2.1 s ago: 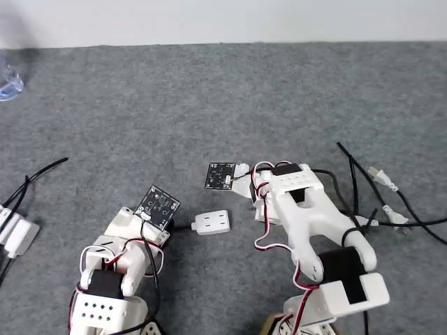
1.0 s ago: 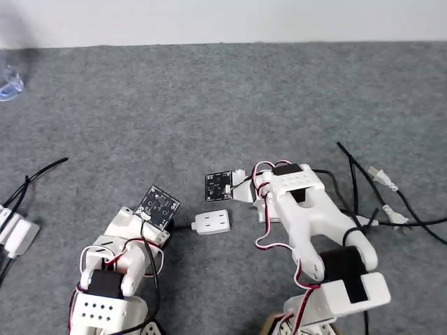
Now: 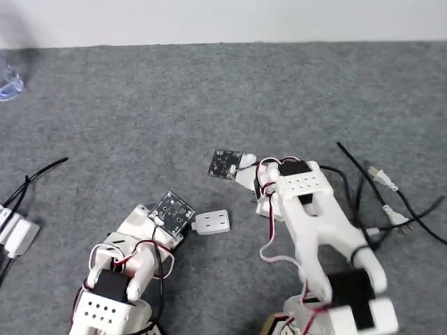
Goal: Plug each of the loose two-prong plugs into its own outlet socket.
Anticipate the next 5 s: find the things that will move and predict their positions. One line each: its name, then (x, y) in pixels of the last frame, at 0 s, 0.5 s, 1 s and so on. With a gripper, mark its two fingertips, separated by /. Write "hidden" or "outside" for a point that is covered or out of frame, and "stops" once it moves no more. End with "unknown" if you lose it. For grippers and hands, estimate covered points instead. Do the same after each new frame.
white two-prong plug with black cord: (364, 234) (362, 248) (362, 253) stops
white two-prong plug with black cord: (356, 244) (356, 254) (356, 258) stops
left gripper: (182, 220)/(189, 226) (185, 191)/(207, 196) (190, 181)/(227, 193) (195, 181)/(246, 204) (197, 181)/(248, 202) (198, 182)/(248, 203) (195, 182)/(247, 203) (194, 181)/(246, 203) (194, 180)/(246, 201) (179, 182)/(232, 198) (149, 190)/(202, 198)
right gripper: (265, 213)/(270, 200) (254, 220)/(260, 208) (249, 224)/(255, 211) (250, 221)/(257, 208) (253, 215)/(261, 202) (249, 218)/(256, 205) (249, 219)/(257, 207) (251, 222)/(258, 210) (258, 219)/(265, 207) (261, 215)/(265, 202) (245, 217)/(244, 204)

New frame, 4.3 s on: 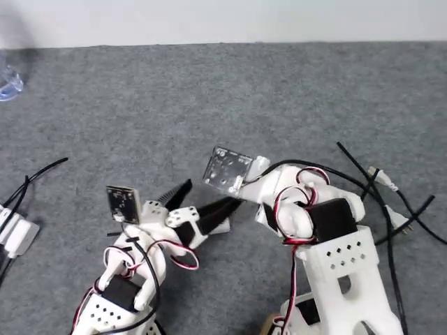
left gripper: (191, 179)/(244, 198) (161, 187)/(214, 198) (132, 195)/(184, 199) (108, 202)/(160, 199) (108, 202)/(160, 198) (108, 202)/(160, 198) (108, 202)/(161, 196) (108, 202)/(163, 194) (108, 202)/(162, 195) (109, 203)/(163, 197) (109, 204)/(165, 198)
right gripper: (267, 214)/(274, 201) (251, 216)/(253, 203) (236, 219)/(232, 206) (224, 220)/(216, 208) (227, 219)/(219, 207) (227, 219)/(219, 207) (223, 222)/(216, 209) (224, 223)/(217, 210) (225, 223)/(219, 208) (235, 214)/(232, 161) (245, 204)/(246, 114)

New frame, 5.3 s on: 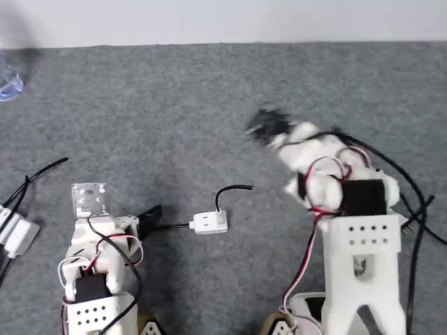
white outlet socket with black cord: (209, 223) (209, 223) (209, 223) (209, 223) hidden hidden hidden hidden (177, 125) stops
white two-prong plug with black cord: (220, 216) hidden hidden hidden hidden hidden hidden hidden (181, 110) stops
left gripper: (105, 207)/(161, 205) (138, 209)/(178, 218) (172, 210)/(195, 231) (192, 205)/(205, 232) (192, 191)/(205, 215) (192, 177)/(204, 198) (171, 129)/(185, 146) (157, 99)/(174, 115) (135, 103)/(157, 121) (64, 113)/(94, 128) (5, 175)/(35, 190)
right gripper: (292, 187)/(335, 128) (292, 195)/(335, 148) (292, 203)/(334, 168) (292, 208)/(334, 179) (292, 208)/(334, 179) (292, 208)/(334, 179) (292, 208)/(335, 179) (292, 208)/(334, 179) (291, 208)/(333, 178) (289, 208)/(330, 178) (285, 210)/(326, 179)

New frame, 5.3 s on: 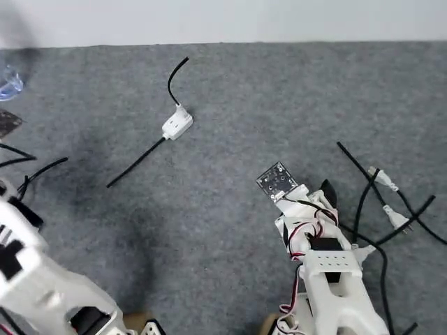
white outlet socket with black cord: hidden (21, 239) (22, 238) (24, 237) hidden hidden hidden hidden (211, 229) (211, 224) (213, 229)
left gripper: (10, 213)/(43, 225) (10, 230)/(54, 257) (11, 230)/(43, 248) (12, 230)/(33, 240) (72, 225)/(90, 238) (133, 219)/(147, 236) (193, 214)/(205, 234) (204, 217)/(219, 239) (204, 212)/(222, 228) (199, 205)/(218, 210) (206, 214)/(222, 228)
right gripper: (285, 210)/(326, 179) (285, 210)/(326, 179) (285, 210)/(326, 179) (285, 210)/(326, 179) (294, 208)/(337, 182) (303, 207)/(348, 184) (312, 205)/(358, 186) stops

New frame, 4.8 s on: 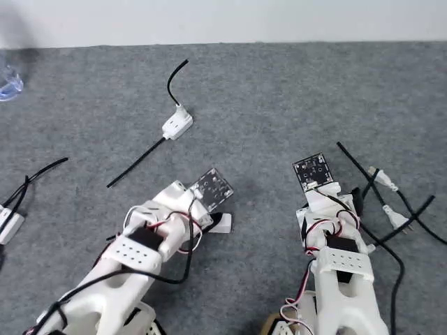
white outlet socket with black cord: (212, 223) (214, 237) stops
white two-prong plug with black cord: (362, 253) (362, 253) (362, 253) (362, 253) (362, 253) hidden hidden (362, 253) (356, 245) hidden hidden
left gripper: (205, 207)/(223, 214) (208, 224)/(220, 247) (197, 229)/(207, 254) (185, 232)/(194, 252) (185, 237)/(192, 244) stops
right gripper: (312, 205)/(358, 186) (312, 202)/(359, 181) (301, 206)/(346, 181) (300, 210)/(344, 186) (342, 209)/(388, 197) (353, 218)/(389, 202) (360, 234)/(378, 220) (368, 250)/(367, 237) (365, 249)/(358, 236) (324, 224)/(321, 211) (296, 212)/(294, 199)

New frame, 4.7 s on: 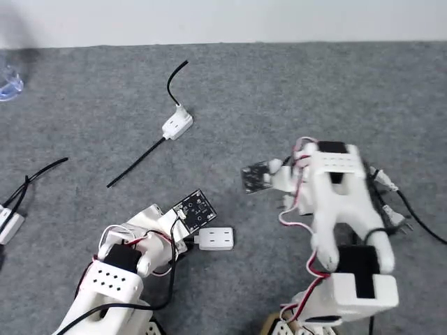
white two-prong plug with black cord: hidden hidden (278, 211) (277, 211) hidden hidden (255, 225) (252, 223) hidden hidden hidden
left gripper: (185, 237)/(192, 244) (185, 237)/(192, 244) (185, 237)/(192, 244) (185, 237)/(192, 244) (185, 229)/(195, 237) (187, 200)/(211, 207) (201, 198)/(233, 210) (205, 198)/(239, 210) (205, 198)/(238, 210) (203, 198)/(237, 210) (202, 196)/(235, 208)
right gripper: (300, 211)/(298, 198) (293, 213)/(291, 200) (286, 216)/(284, 203) (282, 217)/(280, 204) (280, 216)/(280, 203) (271, 221)/(275, 208) (258, 230)/(262, 217) (253, 230)/(257, 217) (249, 233)/(254, 220) (248, 232)/(253, 219) (249, 227)/(255, 214)

